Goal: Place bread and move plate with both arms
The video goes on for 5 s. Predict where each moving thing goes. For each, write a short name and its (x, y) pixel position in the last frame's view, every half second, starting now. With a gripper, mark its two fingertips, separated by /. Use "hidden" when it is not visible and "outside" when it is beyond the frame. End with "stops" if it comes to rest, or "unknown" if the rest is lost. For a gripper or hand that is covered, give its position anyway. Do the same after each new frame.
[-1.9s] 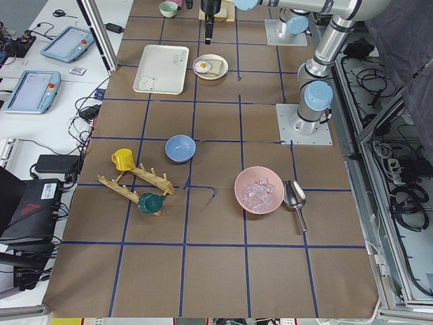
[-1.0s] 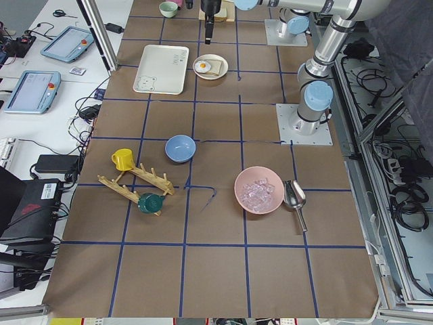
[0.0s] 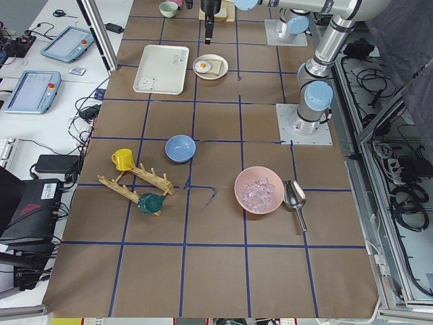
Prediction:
robot's right gripper: outside outside outside (214, 4)/outside (219, 16)/(220, 6) (221, 20)/(221, 10) (221, 20)/(221, 14) (221, 18)/(221, 17) (218, 14)/(218, 14) stops

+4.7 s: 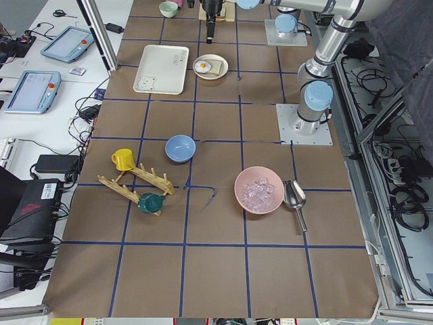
brown-crusted bread slice: (216, 12) (216, 12) (216, 12) (216, 12) (216, 12) (216, 12) (216, 12) hidden hidden (202, 28) (202, 41)
robot's right gripper: (218, 14)/(218, 14) (218, 16)/(218, 13) (217, 18)/(217, 13) (217, 17)/(217, 14) (218, 16)/(218, 15) (217, 15)/(217, 15) (216, 12)/(216, 12) (219, 7)/(219, 7) (217, 3)/(217, 3) (211, 17)/(211, 17) (207, 41)/(208, 41)

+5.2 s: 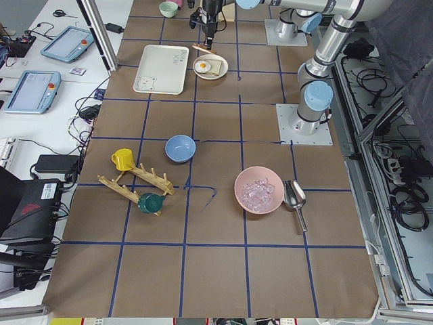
brown-crusted bread slice: (204, 49) (206, 53) (208, 58) (210, 62) (210, 62) (210, 63) (210, 64) (210, 64) (210, 64) (206, 61) (199, 59)
round cream plate: (210, 66) (210, 66) (210, 66) (210, 66) (210, 66) (210, 66) (210, 66) (210, 66) (210, 66) (206, 64) (200, 61)
robot's left gripper: (209, 45)/(209, 32) (209, 45)/(209, 32) (209, 45)/(209, 32) (210, 49)/(210, 36) (211, 66)/(210, 51) (211, 86)/(209, 71) (211, 84)/(209, 71) (212, 84)/(211, 74) (211, 81)/(211, 78) (209, 78)/(209, 77) (198, 73)/(198, 72)
robot's right gripper: (208, 49)/(208, 48) (211, 55)/(211, 55) (213, 58)/(213, 58) (213, 58)/(213, 57) (200, 48)/(203, 39) (191, 13)/(191, 2) outside outside outside stops

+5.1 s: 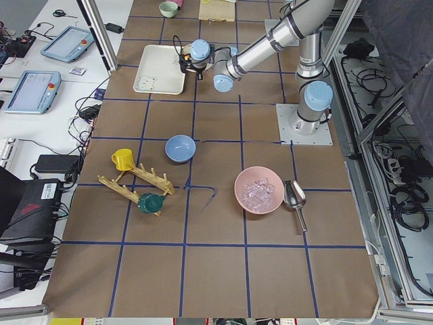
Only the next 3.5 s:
brown-crusted bread slice: (198, 58) (180, 61) (163, 63) stops
round cream plate: (199, 61) (181, 64) (165, 67) stops
robot's left gripper: (195, 72)/(195, 71) (176, 73)/(176, 73) (167, 79)/(166, 78) (166, 81)/(166, 80) (170, 83)/(169, 70) (188, 69)/(186, 54) (200, 55)/(198, 41) (206, 50)/(205, 37)

